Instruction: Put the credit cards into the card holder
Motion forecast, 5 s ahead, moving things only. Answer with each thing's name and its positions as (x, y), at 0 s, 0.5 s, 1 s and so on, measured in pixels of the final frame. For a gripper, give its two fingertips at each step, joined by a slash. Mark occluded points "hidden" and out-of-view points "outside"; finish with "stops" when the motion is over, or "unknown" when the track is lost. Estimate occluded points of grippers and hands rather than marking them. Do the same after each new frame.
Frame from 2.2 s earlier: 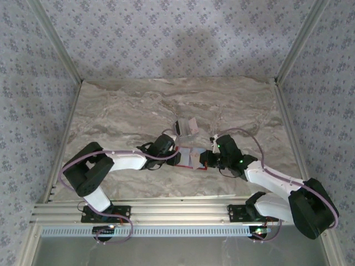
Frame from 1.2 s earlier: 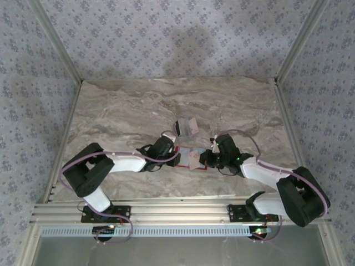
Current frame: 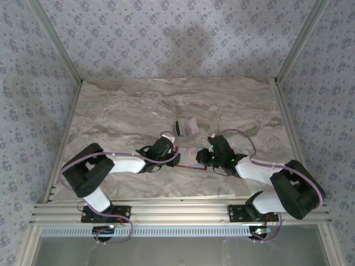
pale pink credit card: (192, 156) (191, 156) (190, 156) (190, 156) (188, 157) (187, 158) (187, 158) (188, 159) (189, 163) stops
robot's left gripper: (172, 156)/(178, 157) (172, 156)/(178, 157) (172, 156)/(178, 157) (173, 156)/(179, 157) (173, 156)/(179, 157) (173, 156)/(179, 157) (174, 156)/(179, 157) (176, 159)/(180, 160) (174, 166)/(178, 167) (175, 164)/(180, 165) (180, 161)/(183, 162)

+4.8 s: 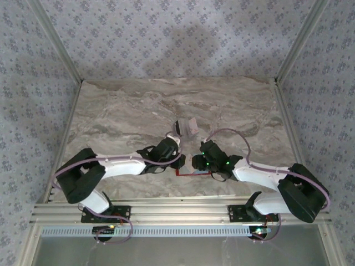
robot's left gripper: (180, 158)/(184, 159) (180, 160)/(184, 161) (181, 159)/(185, 160) (181, 159)/(184, 160) (178, 163)/(182, 164) (176, 165)/(179, 166) (177, 165)/(179, 165) (177, 165)/(179, 165) (178, 163)/(180, 164) stops
robot's right gripper: (194, 161)/(201, 161) (194, 160)/(201, 160) (192, 161)/(197, 161) (193, 159)/(193, 159) (194, 159)/(195, 159) (194, 159)/(195, 159) (194, 158)/(194, 158) (193, 159)/(193, 159) (191, 159)/(191, 159) (187, 159)/(188, 159) (184, 160)/(190, 160)

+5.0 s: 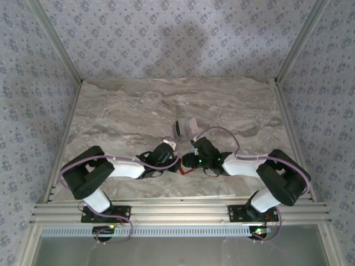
robot's left gripper: (178, 161)/(180, 162) (177, 161)/(179, 161) (173, 159)/(175, 160) (172, 159)/(174, 160) (171, 159)/(174, 159) (171, 159)/(174, 160) (170, 159)/(173, 160) (170, 159)/(173, 160) (172, 158)/(174, 159) stops
robot's right gripper: (184, 160)/(190, 160) (189, 160)/(196, 159) (189, 154)/(190, 153) (187, 155)/(188, 154) (185, 154)/(189, 154) (185, 147)/(190, 146) (188, 148)/(194, 147) (191, 148)/(192, 148) (195, 151)/(195, 151) (192, 151)/(197, 150) (192, 151)/(197, 150)

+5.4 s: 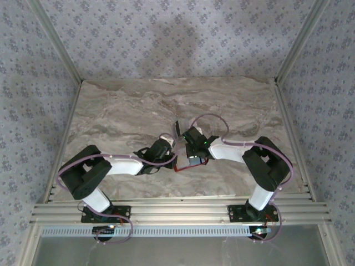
robot's right gripper: (193, 149)/(194, 149) (190, 149)/(190, 149) (189, 149)/(196, 148) (191, 149)/(197, 148) (193, 148)/(193, 148) (189, 147)/(192, 146) (194, 156)/(200, 155) (195, 156)/(202, 155) (196, 155)/(196, 155) (194, 156)/(195, 156) (189, 155)/(189, 155)

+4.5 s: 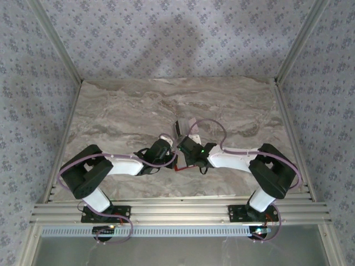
robot's right gripper: (194, 156)/(195, 156) (189, 155)/(189, 155) (183, 159)/(188, 157) (177, 161)/(183, 160) (187, 155)/(195, 153) (193, 150)/(201, 149) (191, 148)/(199, 147) (192, 146)/(200, 145) (192, 147)/(199, 147) (190, 146)/(195, 146) (186, 151)/(192, 150)

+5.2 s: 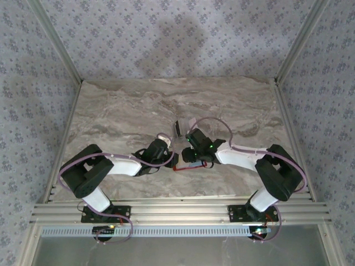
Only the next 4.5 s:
robot's right gripper: (185, 156)/(193, 154) (183, 157)/(190, 156) (184, 156)/(187, 156) (180, 157)/(186, 157) (182, 157)/(184, 157) (180, 159)/(187, 158) (182, 161)/(190, 160) (182, 161)/(194, 159) stops

